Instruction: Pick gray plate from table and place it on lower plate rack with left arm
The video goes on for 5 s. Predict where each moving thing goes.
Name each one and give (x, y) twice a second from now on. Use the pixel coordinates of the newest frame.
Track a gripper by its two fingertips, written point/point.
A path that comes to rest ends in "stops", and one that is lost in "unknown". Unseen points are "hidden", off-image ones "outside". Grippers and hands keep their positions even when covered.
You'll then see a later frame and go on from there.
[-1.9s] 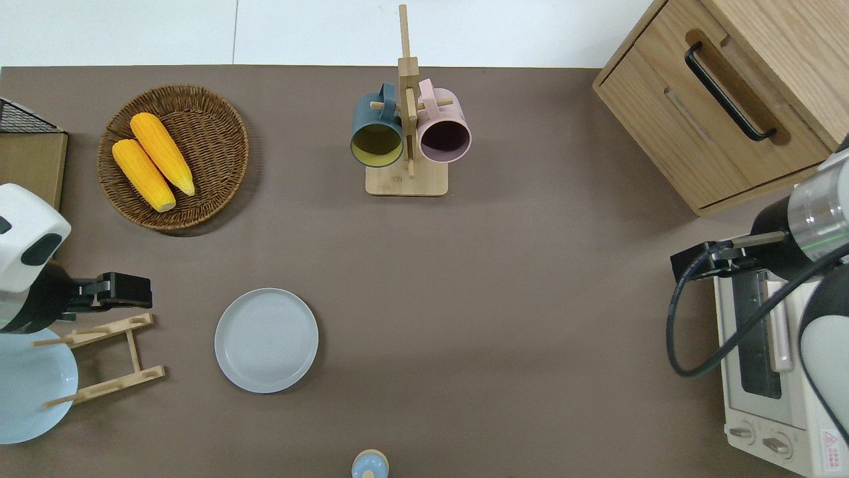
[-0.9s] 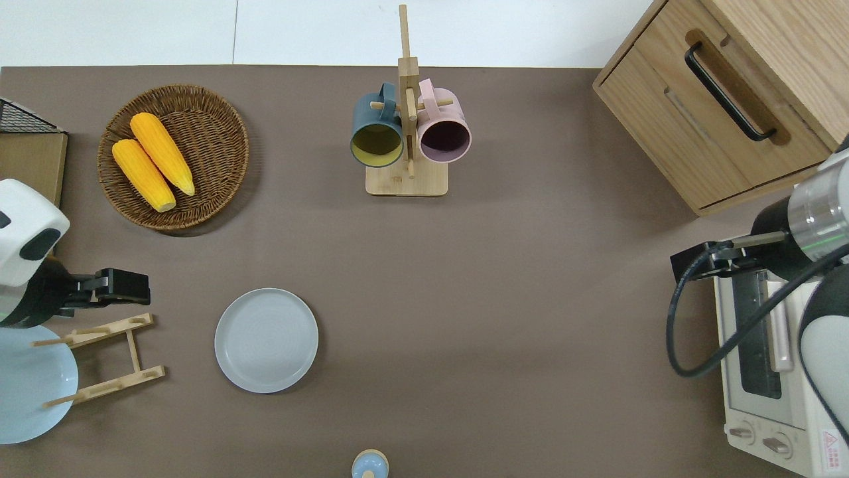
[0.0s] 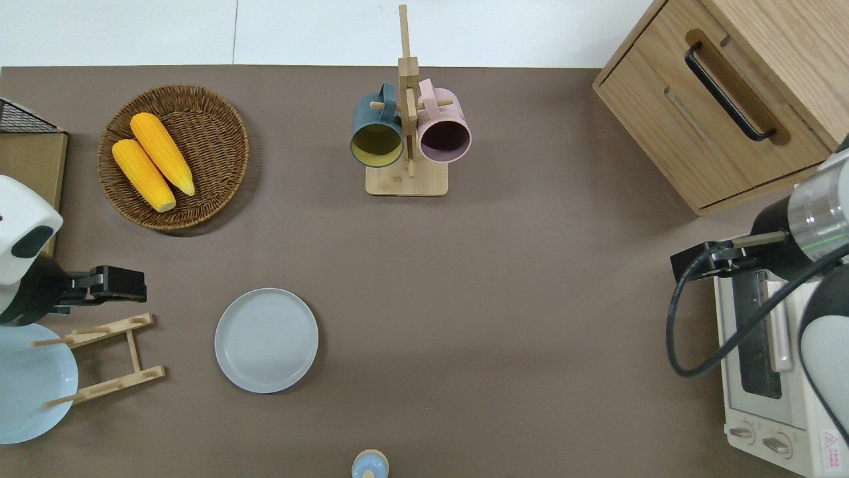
left gripper: (143, 278)/(143, 296) (141, 274)/(142, 294) (143, 268)/(143, 288) (173, 286)/(173, 303) (202, 303)/(202, 318) (228, 318)/(227, 332) (241, 322)/(237, 337) (241, 324)/(235, 340) (239, 325)/(231, 342) (236, 327)/(227, 345) (227, 319)/(218, 339)

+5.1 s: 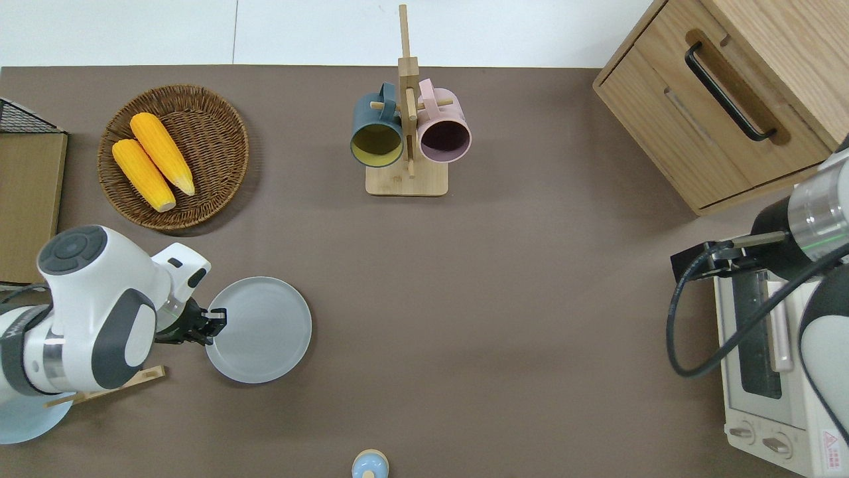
gray plate: (259, 329) (189, 337) (119, 345) (100, 349) (89, 352) (78, 356) (86, 356) (94, 357) stops
left gripper: (224, 317)/(215, 337) (166, 319)/(155, 337) (107, 321)/(96, 337) (80, 332)/(70, 346) (57, 343)/(50, 357) (35, 355)/(31, 367) (40, 350)/(35, 362) (57, 340)/(51, 353) (195, 282)/(183, 308) (198, 257)/(189, 279) (144, 255)/(142, 275)

